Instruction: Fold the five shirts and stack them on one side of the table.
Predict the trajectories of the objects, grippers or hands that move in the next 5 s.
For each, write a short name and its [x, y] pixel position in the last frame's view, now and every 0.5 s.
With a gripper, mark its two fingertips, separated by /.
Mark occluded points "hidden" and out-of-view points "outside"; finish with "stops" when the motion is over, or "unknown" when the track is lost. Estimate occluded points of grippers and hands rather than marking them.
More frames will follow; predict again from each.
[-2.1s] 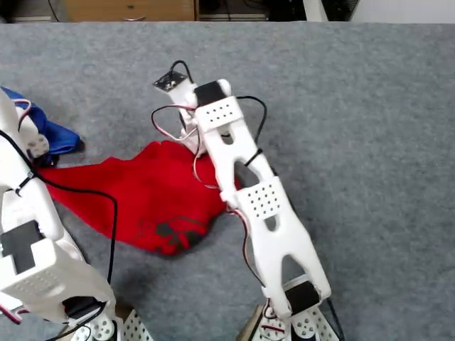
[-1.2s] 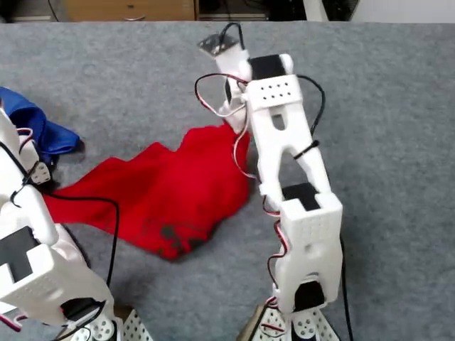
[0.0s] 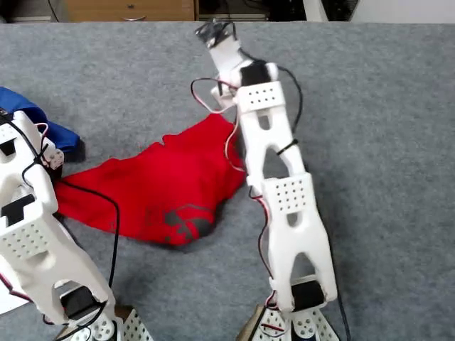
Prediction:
red shirt: [166, 186] [166, 186] [166, 186] [166, 186] [166, 186] [165, 184] [163, 168] [174, 122] [226, 131] [218, 194] [226, 184]
left gripper: [51, 186]/[55, 182] [51, 186]/[55, 182] [51, 186]/[55, 182] [51, 186]/[55, 182] [51, 186]/[55, 182] [49, 184]/[53, 180] [40, 170]/[44, 166] [13, 129]/[16, 125] [0, 128]/[2, 125] [0, 171]/[1, 168] [0, 189]/[1, 186]
right gripper: [223, 114]/[242, 104] [217, 135]/[237, 123] [214, 121]/[233, 113] [211, 138]/[223, 133] [212, 138]/[218, 135] [207, 122]/[212, 120] [202, 79]/[208, 76] [250, 29]/[261, 25] [370, 66]/[387, 68] [391, 121]/[410, 127] [387, 92]/[409, 97]

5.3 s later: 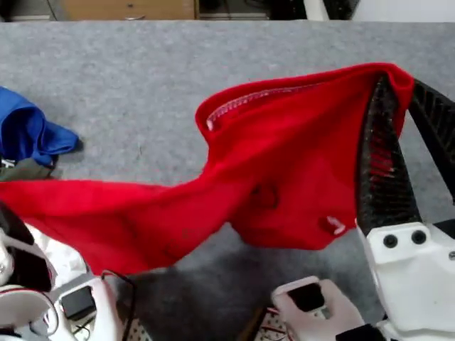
red shirt: [231, 178] [231, 180] [217, 175] [206, 168] [205, 160] [205, 153] [207, 174] [212, 186] stops
left gripper: [0, 200]/[1, 197] [5, 187]/[10, 183] [10, 156]/[17, 153] [22, 134]/[29, 131] [47, 130]/[54, 127] [72, 126]/[78, 123] [89, 150]/[95, 148] [107, 192]/[113, 191] [115, 223]/[121, 223] [116, 229]/[122, 228] [114, 232]/[121, 232]
right gripper: [384, 75]/[409, 79] [373, 84]/[395, 84] [322, 59]/[339, 56] [287, 41]/[299, 36] [275, 40]/[285, 36] [263, 40]/[271, 36] [268, 95]/[274, 92] [284, 156]/[291, 153] [294, 191]/[300, 187] [295, 204]/[301, 201] [301, 214]/[308, 210]

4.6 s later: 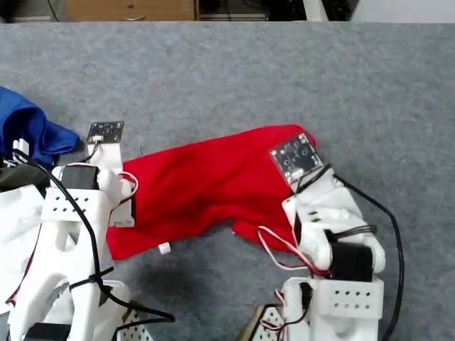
left gripper: [116, 229]/[122, 229] [114, 233]/[124, 233] [109, 229]/[134, 229] [96, 191]/[120, 186] [95, 183]/[113, 178] [97, 188]/[110, 183] [83, 163]/[94, 159] [83, 169]/[93, 166] [97, 199]/[104, 196] [100, 207]/[107, 204] [100, 207]/[107, 204]
right gripper: [295, 207]/[301, 203] [300, 215]/[310, 209] [298, 213]/[317, 199] [291, 173]/[307, 161] [287, 153]/[300, 145] [285, 141]/[295, 136] [294, 110]/[302, 107] [277, 153]/[284, 150] [271, 181]/[278, 177] [271, 199]/[277, 195] [274, 211]/[281, 207]

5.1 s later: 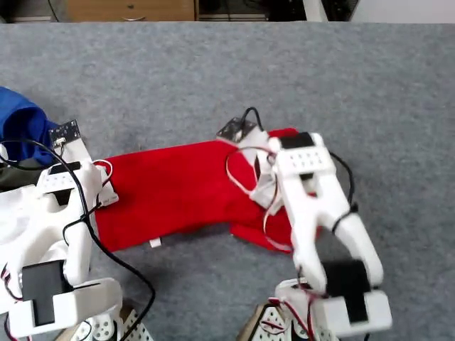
left gripper: [100, 207]/[107, 204] [100, 207]/[107, 204] [100, 207]/[107, 204] [100, 207]/[107, 204] [100, 207]/[107, 204] [100, 207]/[107, 204] [87, 191]/[94, 188] [94, 181]/[101, 178] [95, 194]/[103, 191] [92, 202]/[100, 200] [90, 211]/[97, 208]
right gripper: [275, 213]/[282, 209] [274, 226]/[288, 215] [273, 230]/[289, 218] [275, 231]/[289, 221] [279, 232]/[290, 224] [283, 233]/[290, 227] [294, 203]/[301, 197] [296, 169]/[303, 164] [300, 168]/[307, 163] [305, 178]/[313, 172] [311, 188]/[318, 182]

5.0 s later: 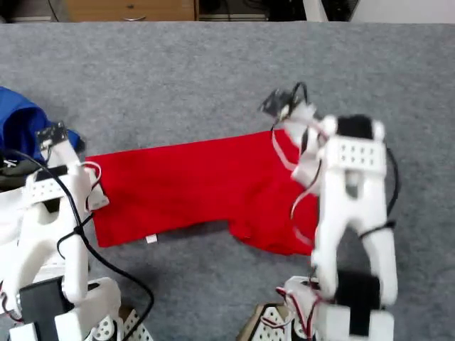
red shirt: [208, 190] [208, 190] [208, 190] [207, 190] [207, 192] [204, 191] [199, 187] stops
right gripper: [311, 188]/[318, 182] [299, 218]/[307, 206] [286, 248]/[295, 230] [280, 259]/[289, 243] [279, 252]/[283, 244] [277, 227]/[280, 221] [275, 189]/[278, 183] [277, 171]/[281, 159] [287, 178]/[293, 165] [300, 186]/[308, 176] [313, 189]/[323, 182]

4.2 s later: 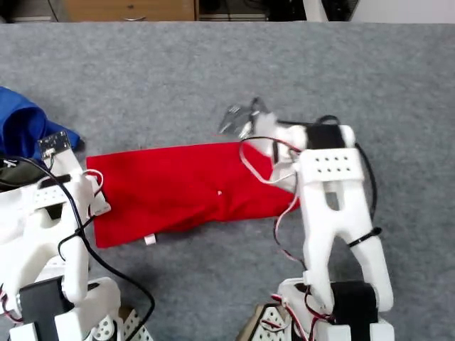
red shirt: [198, 188] [198, 188] [197, 188] [196, 188] [196, 188] [218, 186] [236, 183] [245, 181] stops
left gripper: [92, 216]/[100, 212] [88, 214]/[100, 209] [84, 211]/[101, 206] [80, 209]/[102, 202] [94, 202]/[102, 199] [150, 179]/[156, 178] [211, 170]/[217, 170] [260, 167]/[266, 169] [275, 166]/[284, 167] [251, 144]/[264, 145] [174, 128]/[189, 127]
right gripper: [291, 185]/[299, 173] [305, 187]/[314, 178] [318, 190]/[329, 184] [332, 193]/[343, 190] [348, 185]/[358, 184] [352, 183]/[362, 183] [352, 183]/[362, 183] [352, 183]/[362, 183] [352, 183]/[362, 183] [348, 185]/[363, 184] [330, 185]/[348, 178]

